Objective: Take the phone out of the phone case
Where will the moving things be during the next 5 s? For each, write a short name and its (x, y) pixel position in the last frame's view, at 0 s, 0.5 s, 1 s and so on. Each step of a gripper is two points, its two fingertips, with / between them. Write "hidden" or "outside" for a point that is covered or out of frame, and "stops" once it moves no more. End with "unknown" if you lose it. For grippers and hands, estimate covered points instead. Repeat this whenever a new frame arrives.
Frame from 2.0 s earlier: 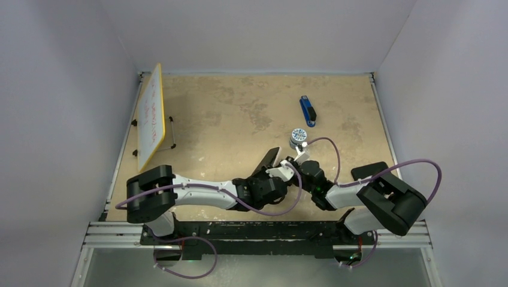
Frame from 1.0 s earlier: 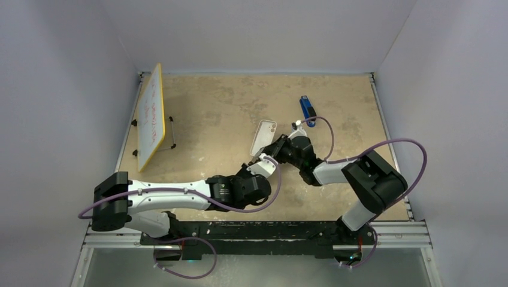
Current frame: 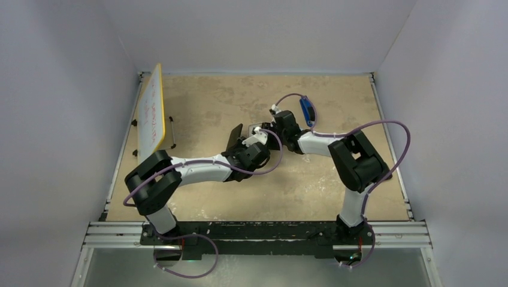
robot's left gripper: (231, 148)/(232, 149) (230, 147)/(231, 147) (232, 146)/(233, 147) (229, 147)/(239, 155) (233, 141)/(251, 150) (221, 148)/(240, 156) (219, 147)/(238, 154) (216, 148)/(236, 154) stops
robot's right gripper: (256, 146)/(264, 147) (267, 135)/(282, 134) (303, 134)/(323, 137) (313, 142)/(335, 147) (323, 146)/(346, 154) (326, 153)/(350, 163) (352, 154)/(370, 172) (361, 159)/(374, 179) (363, 163)/(375, 183) (360, 166)/(374, 184) (359, 166)/(371, 181)

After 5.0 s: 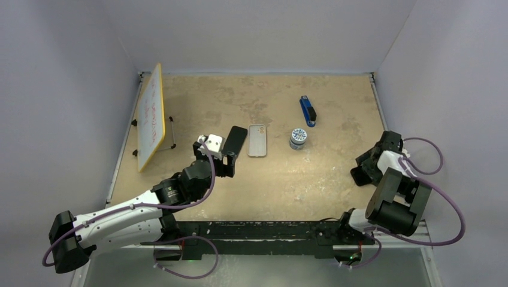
black phone with silver edge: (369, 173) (346, 159) (320, 167) (300, 174) (287, 179) (280, 181) (279, 181) (265, 181) (253, 166) (254, 156) (255, 156)
black phone case: (369, 173) (346, 159) (320, 167) (300, 174) (287, 179) (280, 181) (279, 181) (265, 181) (253, 166) (254, 156) (255, 156)
robot's left gripper: (215, 148)/(235, 154) (216, 148)/(235, 154) (221, 149)/(239, 156) (234, 159)/(251, 164) (248, 169)/(264, 172) (261, 174)/(276, 174) (271, 174)/(279, 173) (264, 173)/(265, 173) (247, 155)/(248, 155) (250, 147)/(251, 147) (252, 146)/(253, 146)
robot's right gripper: (359, 166)/(371, 182) (336, 158)/(351, 170) (309, 167)/(324, 175) (292, 176)/(306, 181) (283, 181)/(293, 184) (275, 182)/(285, 184) (274, 184)/(283, 185) (276, 179)/(280, 179) (273, 171)/(280, 165) (265, 178)/(267, 168) (263, 179)/(262, 169)

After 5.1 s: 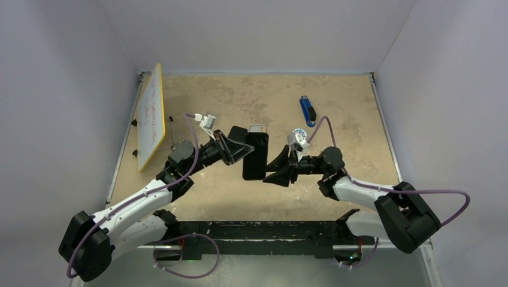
black phone with silver edge: (255, 156) (254, 157) (256, 157) (255, 153) (254, 154) (252, 155) (248, 151) (247, 145) (244, 141) stops
black phone case: (255, 156) (254, 157) (256, 157) (255, 153) (254, 154) (252, 155) (248, 151) (247, 145) (244, 141) stops
robot's left gripper: (252, 146)/(253, 146) (252, 147)/(253, 147) (255, 147)/(256, 147) (254, 141)/(255, 141) (254, 146)/(255, 146) (249, 143)/(249, 143) (241, 137)/(241, 137) (234, 129)/(235, 129) (236, 132)/(237, 132) (233, 133)/(233, 133) (232, 133)/(232, 133)
robot's right gripper: (262, 179)/(261, 170) (259, 178)/(258, 175) (260, 179)/(259, 176) (257, 175)/(257, 171) (257, 166)/(257, 163) (259, 170)/(262, 156) (258, 173)/(261, 161) (245, 173)/(249, 162) (239, 168)/(245, 159) stops

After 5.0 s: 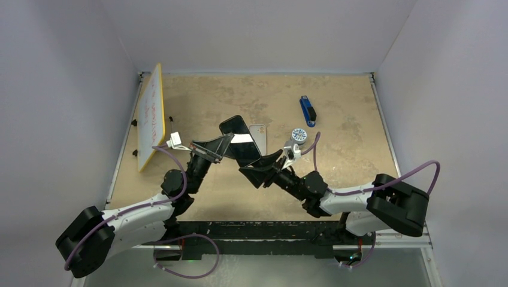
black phone with silver edge: (240, 141) (240, 140) (240, 140) (241, 142) (243, 151) (247, 153) (251, 156) (253, 159) stops
black phone case: (240, 141) (240, 140) (240, 140) (241, 142) (243, 151) (247, 153) (251, 156) (253, 159) stops
robot's left gripper: (232, 133)/(232, 133) (232, 133)/(232, 132) (232, 133)/(232, 132) (233, 135)/(233, 135) (235, 142)/(236, 141) (241, 141)/(242, 142) (248, 146)/(248, 146) (251, 148)/(251, 149) stops
robot's right gripper: (240, 167)/(245, 158) (241, 165)/(246, 157) (241, 163)/(247, 154) (242, 165)/(251, 154) (260, 162)/(270, 149) (263, 174)/(269, 159) (262, 176)/(265, 161) (260, 176)/(260, 164) (259, 175)/(259, 168) stops

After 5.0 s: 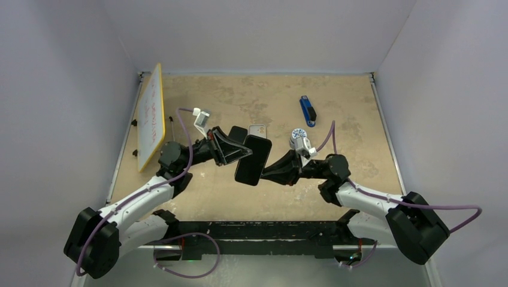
black phone with silver edge: (253, 160) (253, 159) (257, 157) (263, 161) (265, 168) (266, 173) stops
black phone case: (253, 160) (253, 159) (257, 157) (263, 161) (265, 168) (267, 173) stops
robot's left gripper: (252, 149)/(252, 150) (252, 148)/(252, 149) (256, 147)/(256, 148) (261, 151)/(262, 151) (254, 159)/(262, 160) (251, 159)/(264, 162) (256, 169)/(271, 177) (263, 180)/(276, 191) (258, 181)/(267, 189) (258, 179)/(266, 185) (260, 181)/(261, 182)
robot's right gripper: (260, 174)/(260, 171) (260, 171)/(260, 168) (261, 166)/(261, 162) (263, 169)/(264, 168) (269, 174)/(269, 173) (269, 180)/(270, 180) (267, 179)/(267, 179) stops

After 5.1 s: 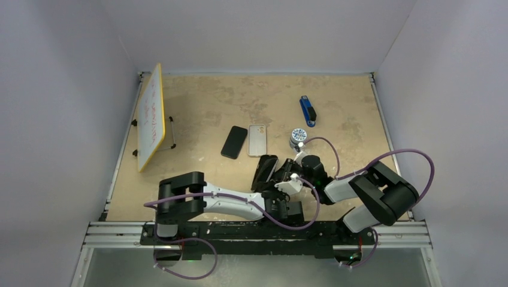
black phone with silver edge: (264, 173) (261, 165) (244, 156) (229, 150) (230, 148) (226, 146) (219, 143) (218, 143) stops
black phone case: (265, 173) (267, 167) (271, 164) (270, 164) (272, 173) (271, 174) (273, 171) (279, 160) (283, 155) stops
robot's left gripper: (261, 182)/(262, 183) (254, 175)/(256, 176) (233, 162)/(235, 163) (223, 160)/(225, 161) (225, 160)/(226, 161) (219, 159)/(221, 159) (213, 157)/(215, 157) stops
robot's right gripper: (266, 179)/(267, 179) (269, 176)/(270, 177) (277, 173)/(279, 173) (276, 174)/(277, 174) (278, 180)/(286, 176) (267, 190)/(287, 181) (268, 194)/(289, 184) (295, 174)/(318, 170) (267, 152)/(288, 151) (247, 149)/(266, 149) (248, 151)/(267, 150)

